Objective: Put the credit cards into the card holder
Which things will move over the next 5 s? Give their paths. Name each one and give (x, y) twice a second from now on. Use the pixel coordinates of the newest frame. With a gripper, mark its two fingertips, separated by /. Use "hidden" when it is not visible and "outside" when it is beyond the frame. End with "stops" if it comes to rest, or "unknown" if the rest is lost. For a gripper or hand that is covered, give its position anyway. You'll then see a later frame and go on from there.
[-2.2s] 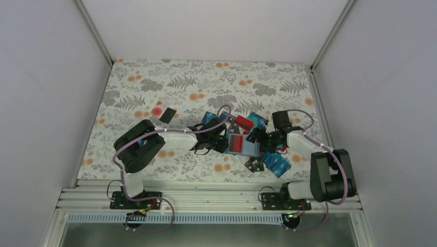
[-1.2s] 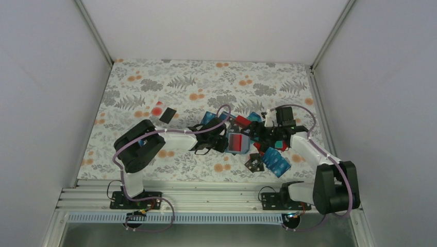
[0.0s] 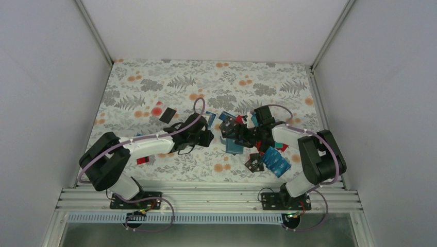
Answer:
robot's left gripper: (209, 136)/(213, 137) (215, 139)/(218, 140) (223, 137)/(226, 138) (225, 138)/(228, 139) (227, 136)/(229, 137) (235, 128)/(237, 129) (232, 134)/(235, 135) (233, 134)/(235, 135) (233, 134)/(235, 135) (233, 134)/(235, 135) (234, 127)/(234, 127)

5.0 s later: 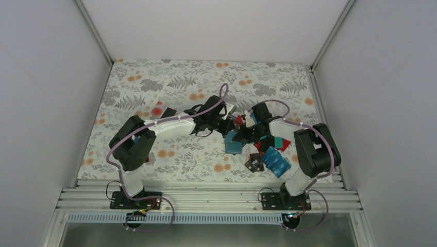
robot's left gripper: (234, 127)/(234, 127) (232, 147)/(232, 147) (231, 146)/(231, 146) (234, 137)/(234, 137) (233, 144)/(233, 144) (229, 147)/(229, 147) (226, 150)/(227, 150) (226, 151)/(226, 151) (233, 134)/(234, 134) (234, 139)/(235, 139) (231, 138)/(231, 138)

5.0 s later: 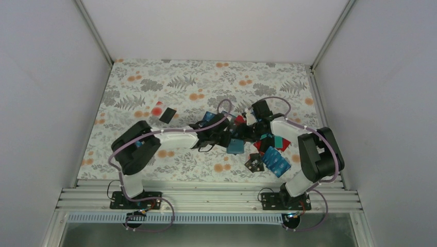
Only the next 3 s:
robot's left gripper: (228, 137)/(230, 138) (193, 106)/(213, 110) (142, 99)/(165, 99) (128, 111)/(150, 109) (125, 108)/(146, 106) stops
robot's right gripper: (232, 137)/(239, 138) (235, 96)/(253, 98) (259, 87)/(281, 90) (272, 101)/(293, 105) (274, 103)/(294, 107) (272, 107)/(292, 108) (270, 106)/(290, 106)

